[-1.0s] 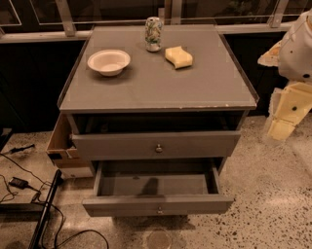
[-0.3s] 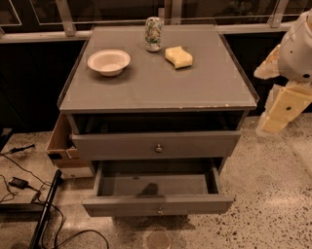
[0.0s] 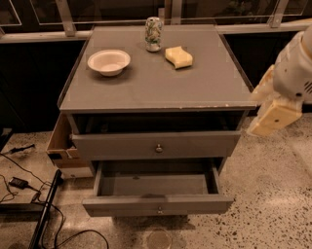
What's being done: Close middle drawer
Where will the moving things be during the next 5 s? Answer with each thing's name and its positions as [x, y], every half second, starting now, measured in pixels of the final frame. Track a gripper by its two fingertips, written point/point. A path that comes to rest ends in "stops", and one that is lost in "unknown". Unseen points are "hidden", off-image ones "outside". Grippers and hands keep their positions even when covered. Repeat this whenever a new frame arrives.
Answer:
robot gripper: [252, 97]/[249, 132] [229, 146]/[228, 159] [217, 172]/[218, 177] [212, 188]/[213, 192] [206, 206]/[206, 211] [200, 225]/[199, 232] [196, 236]/[196, 244] [195, 235]/[195, 243] [192, 232]/[191, 242] [185, 229]/[185, 235] [183, 229]/[183, 234]

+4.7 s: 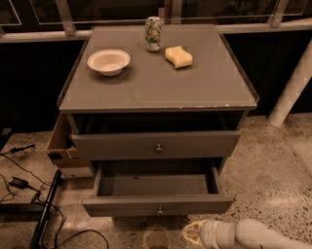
gray drawer with round knob: [158, 187] [158, 187] [158, 187] [158, 187] [158, 187] [158, 183] [157, 178] [157, 174] [157, 169] stops
robot gripper: [184, 230]/[184, 235] [183, 228]/[183, 234] [181, 224]/[181, 229] [179, 217]/[179, 222] [177, 211]/[176, 215] [177, 203]/[176, 206] [175, 194]/[174, 198] [172, 187]/[171, 190] [168, 180]/[167, 184] [166, 181]/[166, 184] [172, 184]/[172, 188]

